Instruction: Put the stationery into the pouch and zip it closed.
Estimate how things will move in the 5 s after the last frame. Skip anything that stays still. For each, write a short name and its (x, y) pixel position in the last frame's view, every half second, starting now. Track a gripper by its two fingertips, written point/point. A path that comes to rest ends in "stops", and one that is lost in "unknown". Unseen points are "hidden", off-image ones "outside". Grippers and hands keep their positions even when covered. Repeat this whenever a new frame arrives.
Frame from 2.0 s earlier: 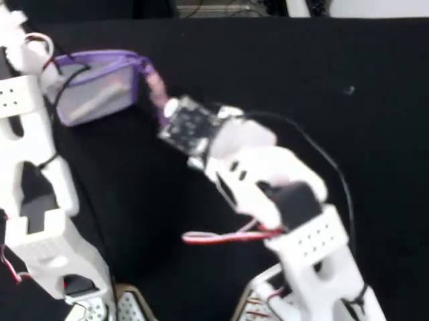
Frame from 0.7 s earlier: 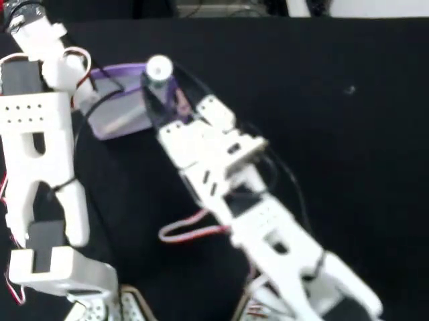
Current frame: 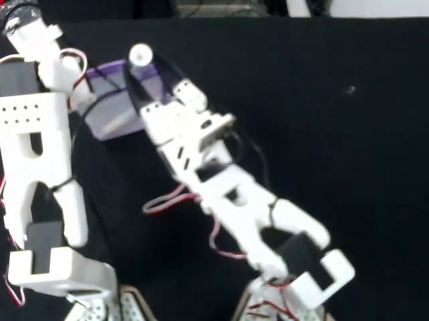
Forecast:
purple mesh zipper pouch: (129, 98) (123, 97) (118, 96) (114, 95) (109, 94) (109, 94) (109, 94) (109, 94) (109, 94) (121, 98) (127, 100)
green and white glue stick: (141, 61) (127, 66) (113, 84) (100, 101) (86, 118) (86, 118) (86, 118) (86, 118) (86, 118) (95, 120) (99, 120)
teal and white eraser: hidden hidden hidden hidden (203, 167) (203, 167) (203, 167) hidden (204, 146) (203, 76) (158, 60)
left gripper: (97, 96)/(92, 84) (90, 98)/(86, 87) (83, 98)/(79, 87) (76, 98)/(72, 86) (70, 98)/(66, 86) (69, 98)/(65, 87) (69, 98)/(65, 87) (69, 98)/(65, 87) (70, 98)/(66, 87) (86, 98)/(81, 87) (95, 99)/(90, 87)
right gripper: (124, 64)/(151, 51) (112, 70)/(137, 62) (140, 87)/(166, 78) (167, 104)/(194, 95) (195, 122)/(223, 112) (196, 167)/(217, 150) (200, 175)/(214, 158) (202, 174)/(210, 160) (201, 152)/(212, 142) (196, 86)/(210, 74) (147, 65)/(168, 51)

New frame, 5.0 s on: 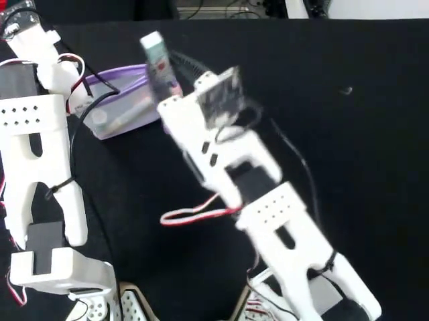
purple mesh zipper pouch: (127, 100) (127, 100) (127, 100) (125, 99) (119, 97) (112, 95) (69, 100) (31, 105) (17, 108) (17, 108) (23, 106)
green and white glue stick: (99, 120) (99, 120) (99, 120) (99, 120) (95, 119) (90, 119) (47, 127) (14, 132) (7, 130) (7, 130) (11, 129)
teal and white eraser: (158, 60) (139, 61) (133, 57) (133, 58) (136, 105) (139, 153) (141, 173) hidden hidden hidden hidden
left gripper: (95, 99)/(90, 87) (95, 99)/(90, 87) (95, 99)/(90, 87) (94, 99)/(89, 87) (86, 98)/(81, 87) (78, 98)/(74, 86) (36, 100)/(30, 90) outside outside outside outside
right gripper: (147, 65)/(168, 51) (128, 68)/(148, 56) (122, 64)/(142, 55) (121, 65)/(142, 58) (134, 73)/(161, 63) (147, 80)/(180, 68) (139, 129)/(168, 113) (131, 168)/(153, 151) (133, 180)/(150, 164) (136, 180)/(147, 166) (136, 173)/(146, 162)

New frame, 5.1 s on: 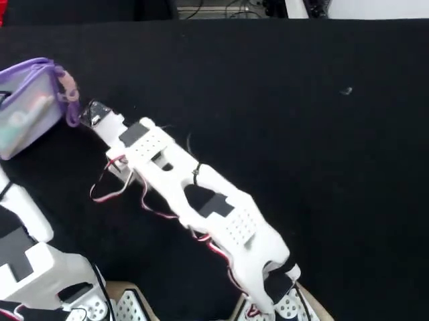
purple mesh zipper pouch: (25, 106) (89, 87) (117, 97) (133, 112) (132, 118) (130, 122) (127, 118) (124, 119) stops
green and white glue stick: (12, 129) (75, 107) (99, 112) (111, 123) (111, 130) (110, 136) stops
teal and white eraser: hidden (212, 103) (202, 85) (188, 68) (162, 75) (139, 81) (133, 81) (127, 85) (124, 86) (97, 93) (96, 93)
left gripper: outside (68, 85)/(64, 73) (81, 99)/(77, 87) (94, 113)/(90, 101) (97, 119)/(93, 107) (98, 122)/(94, 110) (96, 118)/(92, 106) (93, 118)/(88, 106) stops
right gripper: (136, 171)/(146, 160) (193, 114)/(206, 107) (192, 86)/(210, 80) (175, 70)/(196, 65) (149, 74)/(171, 67) (127, 77)/(149, 69) (120, 80)/(143, 70) (115, 84)/(137, 74) (112, 85)/(134, 74) (114, 86)/(141, 64) (107, 79)/(129, 63)

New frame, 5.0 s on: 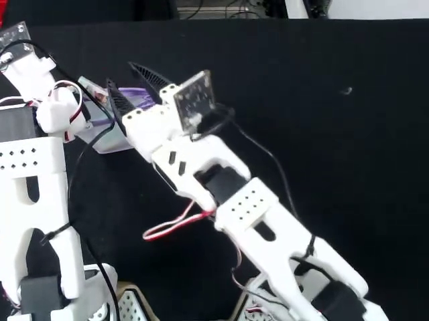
green and white glue stick: (109, 135) (109, 135) (109, 135) (109, 134) (113, 131) (113, 131) (113, 131) (113, 131) (113, 131) (114, 130) (116, 126)
teal and white eraser: (96, 93) (94, 93) (91, 92) hidden (107, 115) (107, 115) (107, 115) (107, 115) (107, 115) (108, 115) (111, 115)
left gripper: (91, 119)/(87, 107) (90, 119)/(86, 107) (90, 119)/(86, 107) (87, 118)/(83, 106) (84, 117)/(81, 105) (84, 117)/(81, 105) (85, 117)/(81, 105) (85, 117)/(82, 105) (86, 117)/(82, 105) (87, 114)/(83, 101) (88, 105)/(85, 93)
right gripper: (107, 79)/(129, 63) (94, 82)/(115, 67) (98, 95)/(116, 82) (111, 91)/(130, 77) (151, 54)/(178, 38) (181, 90)/(207, 77) (194, 116)/(221, 104) (179, 121)/(205, 107) (162, 116)/(186, 104) (163, 112)/(182, 104) (173, 112)/(187, 104)

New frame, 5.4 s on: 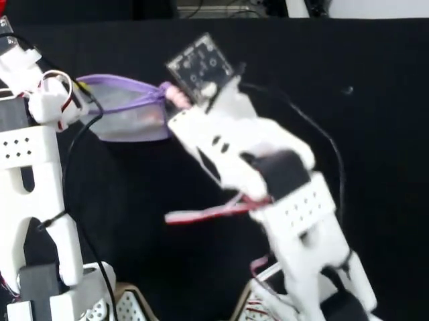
purple mesh zipper pouch: (125, 108) (149, 91) (168, 88) (189, 114) (203, 118) (250, 111) (260, 123) (243, 144) (220, 151) (211, 146) (206, 140)
green and white glue stick: (118, 123) (127, 109) (140, 111) hidden hidden (238, 119) (233, 126) (224, 137) (205, 144) (199, 142) (193, 139)
teal and white eraser: (113, 116) (125, 104) (139, 104) hidden hidden (237, 109) (237, 117) (236, 127) hidden hidden hidden
left gripper: (90, 98)/(86, 86) (130, 71)/(133, 60) (161, 61)/(165, 52) (162, 61)/(166, 52) (162, 61)/(166, 53) (150, 74)/(152, 66) (147, 86)/(154, 86) (147, 102)/(164, 111) (127, 138)/(161, 142) (148, 167)/(188, 186) (166, 168)/(207, 195)
right gripper: (181, 112)/(192, 104) (232, 72)/(241, 66) (269, 82)/(279, 77) (248, 113)/(258, 106) (243, 97)/(253, 88) (312, 87)/(321, 81) (328, 104)/(337, 97) (300, 137)/(309, 129) (232, 165)/(241, 156) (212, 161)/(224, 153) (205, 151)/(216, 143)

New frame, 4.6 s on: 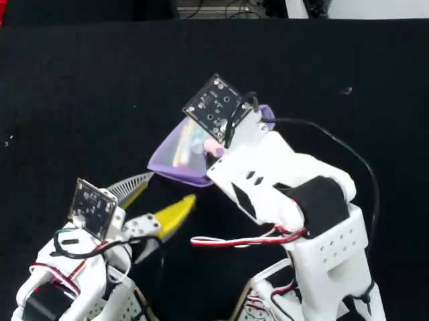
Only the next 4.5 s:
purple mesh zipper pouch: (210, 144) (205, 139) (203, 137) (200, 136) (194, 132) (188, 131) (185, 132) stops
green and white glue stick: (198, 141) (192, 139) (188, 139) (183, 138) (179, 140) (177, 141) (175, 141) stops
left gripper: (154, 173)/(195, 196) (169, 167)/(210, 195) (176, 160)/(204, 182) (183, 154)/(198, 170) (182, 151)/(192, 160) (175, 155)/(186, 163) (175, 155)/(184, 165) (175, 156)/(184, 165) (175, 156)/(184, 165) (171, 154)/(182, 163)
right gripper: (210, 159)/(223, 150) (204, 149)/(214, 141) (204, 147)/(214, 139) (204, 145)/(214, 138) (220, 134)/(229, 126) (238, 112)/(247, 104) (271, 84)/(279, 76) (300, 68)/(308, 60) (288, 75)/(310, 68) (259, 112)/(283, 104)

